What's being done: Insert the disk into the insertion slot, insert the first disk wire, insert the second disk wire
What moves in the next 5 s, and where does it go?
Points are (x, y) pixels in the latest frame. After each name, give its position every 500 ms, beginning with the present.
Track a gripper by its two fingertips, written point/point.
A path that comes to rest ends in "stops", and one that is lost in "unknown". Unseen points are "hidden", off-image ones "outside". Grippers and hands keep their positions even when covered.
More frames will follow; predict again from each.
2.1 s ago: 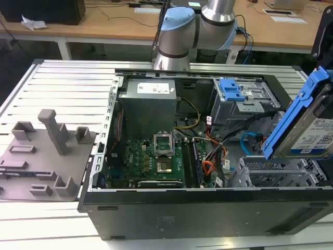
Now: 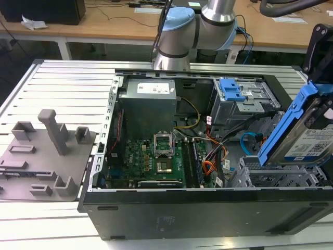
hard disk in blue caddy: (318, 128) (316, 129) (314, 131) (309, 131) (304, 131) (301, 132) (298, 135) (294, 139) (292, 143) (290, 145) (289, 147)
gripper: (305, 109)/(315, 122) (304, 110)/(314, 124) (301, 113)/(311, 126) (294, 114)/(304, 127) (290, 114)/(299, 126) (287, 115)/(296, 128) (284, 118)/(292, 131) (281, 123)/(289, 136) (278, 126)/(286, 139) (277, 128)/(285, 141) (276, 130)/(283, 142)

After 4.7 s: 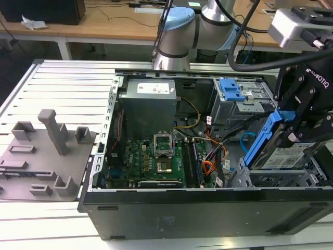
hard disk in blue caddy: (290, 146) (289, 148) (287, 150) (286, 152) (285, 153) (284, 155) (282, 156) (276, 163) (264, 178) (261, 181) (261, 181)
gripper: (277, 129)/(284, 141) (276, 130)/(283, 143) (274, 132)/(281, 145) (273, 134)/(280, 146) (273, 135)/(279, 147) (272, 136)/(278, 149) (270, 139)/(277, 151) (270, 139)/(277, 151) (269, 137)/(277, 153) (272, 144)/(273, 146) (273, 145)/(273, 145)

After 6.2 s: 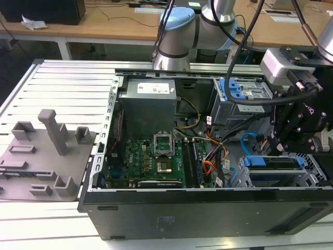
gripper: (274, 149)/(274, 149) (272, 152)/(272, 152) (270, 154)/(270, 154) (271, 155)/(271, 155) (273, 155)/(274, 155) (275, 155)/(275, 155) (275, 155)/(275, 155) (275, 155)/(275, 155) (277, 155)/(277, 155) (281, 149)/(281, 150) (285, 144)/(285, 145)

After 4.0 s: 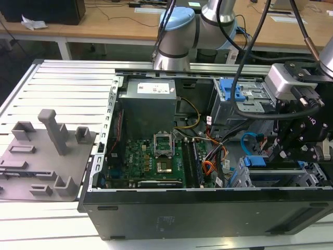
gripper: (277, 155)/(277, 155) (281, 149)/(281, 150) (285, 144)/(285, 145) (286, 144)/(286, 144) (283, 138)/(290, 150) (281, 134)/(289, 148) (276, 126)/(284, 139) (271, 120)/(279, 133) (270, 124)/(277, 136) (270, 126)/(277, 138) (269, 129)/(276, 141)

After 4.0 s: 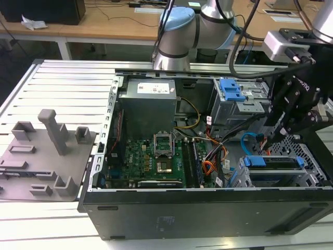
red-orange disk power wire with black connector: (267, 142) (267, 142) (267, 141) (267, 141) (266, 141) (267, 143) (268, 145) (270, 147) (272, 149) (275, 150) (276, 152)
gripper: (270, 124)/(277, 136) (270, 126)/(277, 138) (269, 129)/(276, 141) (271, 132)/(273, 138) (271, 134)/(273, 136) (272, 134)/(273, 137) (274, 139)/(276, 142) (276, 143)/(278, 146) (281, 147)/(283, 150) (284, 149)/(286, 152) (284, 150)/(286, 153)

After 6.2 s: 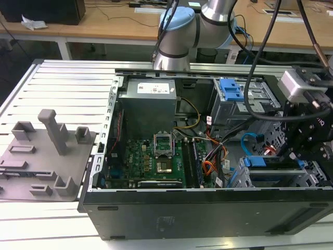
gripper: (283, 153)/(285, 157) (285, 150)/(288, 156) (291, 142)/(295, 148) (294, 139)/(298, 145) (294, 140)/(297, 144) (296, 142)/(296, 142) (295, 142)/(295, 142) (290, 142)/(290, 142) (287, 142)/(287, 142) (286, 142)/(286, 143) (284, 144)/(284, 144)

